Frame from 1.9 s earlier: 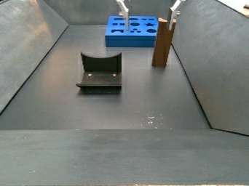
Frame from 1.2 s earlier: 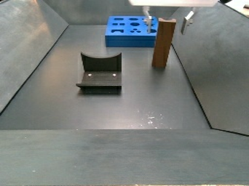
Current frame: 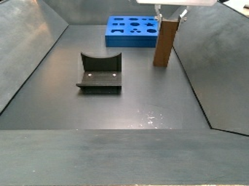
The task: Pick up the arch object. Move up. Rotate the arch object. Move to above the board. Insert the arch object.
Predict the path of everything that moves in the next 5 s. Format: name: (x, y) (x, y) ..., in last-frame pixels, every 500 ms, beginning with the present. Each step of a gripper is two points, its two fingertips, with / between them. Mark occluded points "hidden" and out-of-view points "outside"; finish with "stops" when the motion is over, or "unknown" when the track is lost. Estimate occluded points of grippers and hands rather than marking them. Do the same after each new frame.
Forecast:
brown arch-shaped peg: (166, 43) (165, 42) (167, 33) (166, 26) (164, 24) stops
gripper: (161, 29)/(174, 30) (161, 28)/(173, 29) (162, 20)/(175, 21) (161, 4)/(175, 6) outside outside outside outside outside outside outside

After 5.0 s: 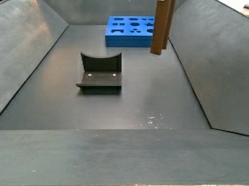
brown arch-shaped peg: (163, 23) (163, 23) (163, 23) (162, 24) (162, 31) (159, 44) (157, 55) stops
gripper: outside outside outside outside (171, 11)/(156, 11) (166, 35)/(152, 35) (165, 39)/(151, 39) (165, 39)/(151, 39) (173, 34)/(142, 34) (178, 16)/(145, 16) (175, 15)/(148, 19)

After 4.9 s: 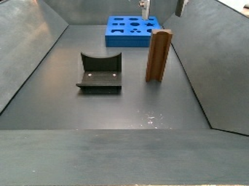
gripper: (176, 16)/(147, 19) (172, 14)/(151, 21) (167, 13)/(156, 22) (162, 12)/(162, 23) (156, 12)/(169, 23) (152, 13)/(174, 22) (148, 14)/(177, 21) (146, 15)/(179, 20) (145, 17)/(179, 18) (145, 28)/(177, 28) (149, 45)/(167, 45)

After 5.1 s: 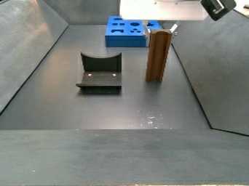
brown arch-shaped peg: (158, 55) (157, 38) (155, 21) (154, 5) (148, 2) hidden hidden hidden (125, 1) (119, 3) (117, 7)
gripper: (151, 45)/(164, 45) (148, 24)/(162, 25) outside outside outside outside outside outside outside outside outside

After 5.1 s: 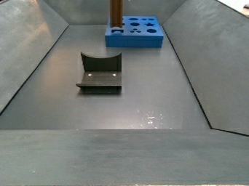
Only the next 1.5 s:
brown arch-shaped peg: (116, 8) (117, 12) (116, 16) (115, 19)
gripper: outside outside (110, 5)/(119, 5) (111, 14)/(120, 14)

